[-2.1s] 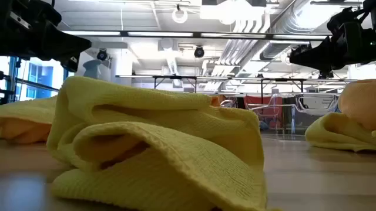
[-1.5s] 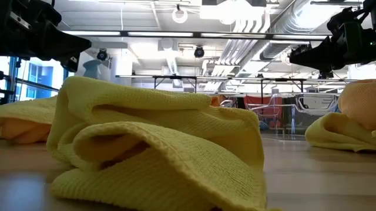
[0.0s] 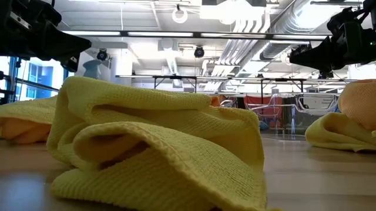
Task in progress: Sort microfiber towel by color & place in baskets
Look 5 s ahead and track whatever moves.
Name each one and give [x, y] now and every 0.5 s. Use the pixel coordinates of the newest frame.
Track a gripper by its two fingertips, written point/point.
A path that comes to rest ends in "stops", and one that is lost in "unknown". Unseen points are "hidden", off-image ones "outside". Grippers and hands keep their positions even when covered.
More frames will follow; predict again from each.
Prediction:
yellow microfiber towel: [44, 113] [44, 113] [44, 113] [44, 113] [44, 113] [44, 113] [44, 113] [44, 114] [43, 115] [66, 89] [104, 46]
robot's left gripper: [91, 46]/[91, 46] [91, 45]/[91, 45] [94, 46]/[94, 46] [97, 48]/[97, 48] [101, 53]/[97, 44] [110, 46]/[110, 40] [93, 67]/[93, 61] [66, 95]/[65, 93] [55, 109]/[54, 109] [60, 74]/[60, 74] [113, 7]/[113, 7]

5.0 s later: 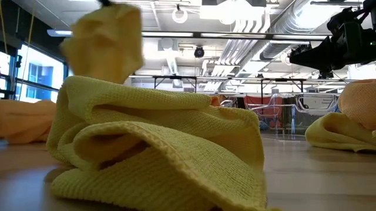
yellow microfiber towel: [104, 46] [166, 49] [193, 83] [198, 105] hidden hidden hidden hidden hidden hidden hidden
robot's left gripper: [113, 7]/[113, 7] [172, 17]/[172, 17] [186, 62]/[186, 62] [191, 100]/[191, 100] [190, 113]/[193, 113] [192, 94]/[198, 94] [192, 114]/[198, 114] [192, 124]/[198, 123] [195, 88]/[200, 88] [185, 72]/[189, 70] [151, 58]/[154, 55]

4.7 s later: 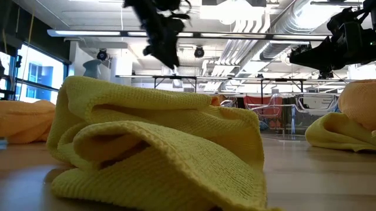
orange microfiber towel: [196, 115] [196, 115] [196, 115] [196, 115] [196, 115] [196, 115] [196, 117] [201, 99] [224, 67] [279, 62] [291, 89]
robot's left gripper: [171, 68]/[175, 66] [141, 55]/[142, 52] [134, 74]/[132, 71] [136, 74]/[134, 72] [138, 70]/[136, 68] [131, 73]/[129, 71] [131, 73]/[129, 71] [130, 74]/[128, 72] [129, 76]/[127, 75] [132, 71]/[131, 69] [134, 68]/[132, 67]
robot's right gripper: [290, 62]/[290, 62] [290, 62]/[290, 62] [289, 57]/[289, 57] [271, 35]/[271, 35] [221, 37]/[222, 38] [191, 75]/[193, 74] [193, 111]/[193, 108] [196, 94]/[196, 94] [234, 39]/[234, 39] [292, 33]/[292, 33] [288, 65]/[288, 65]

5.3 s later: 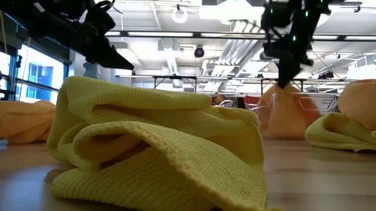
orange microfiber towel: [286, 114] [284, 126] stops
robot's left gripper: [133, 69]/[131, 67] [134, 67]/[132, 66] [134, 68]/[132, 66] [133, 69]/[133, 67] [133, 69]/[133, 67] [133, 66]/[133, 64] [140, 52]/[140, 49] [177, 78]/[179, 77] [185, 127]/[186, 129] [182, 141]/[182, 141] [184, 61]/[184, 61]
robot's right gripper: [281, 91]/[281, 91] [282, 122]/[282, 122] [279, 123]/[283, 123] [287, 98]/[293, 99] [297, 81]/[303, 84] [294, 58]/[297, 62] [295, 65]/[295, 70] [292, 60]/[291, 65] stops

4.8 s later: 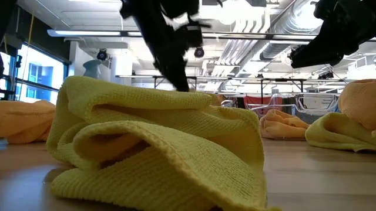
yellow microfiber towel: [199, 111] [195, 110] [190, 110] [188, 110] hidden hidden hidden hidden hidden hidden hidden
robot's left gripper: [187, 94]/[187, 94] [183, 39]/[183, 39] [183, 70]/[183, 70] [180, 107]/[180, 107] [177, 104]/[178, 105] [180, 89]/[180, 91] [175, 110]/[177, 112] [173, 125]/[174, 126] [174, 112]/[176, 114] [173, 84]/[175, 84] [158, 83]/[158, 81]

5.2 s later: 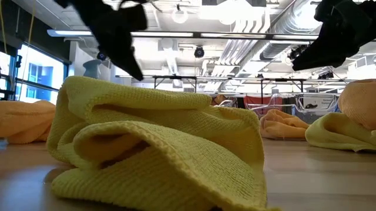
orange microfiber towel: [364, 105] [364, 105] [364, 105] [365, 108] [363, 108] [349, 88] [317, 65] [289, 50] [288, 65] [283, 87] [284, 95]
robot's left gripper: [141, 80]/[140, 78] [132, 83]/[130, 83] [133, 81]/[132, 80] [133, 81]/[132, 80] [134, 79]/[133, 78] [134, 79]/[133, 78] [134, 79]/[133, 78] [134, 79]/[133, 78] [135, 79]/[133, 78] stops
robot's right gripper: [293, 64]/[293, 68] [285, 32]/[287, 40] [348, 59]/[358, 63] [366, 92]/[374, 90] [354, 96]/[355, 96] [321, 52]/[321, 52] [293, 17]/[293, 17] outside [284, 3]/[284, 3] [288, 41]/[288, 41] [296, 60]/[296, 60]

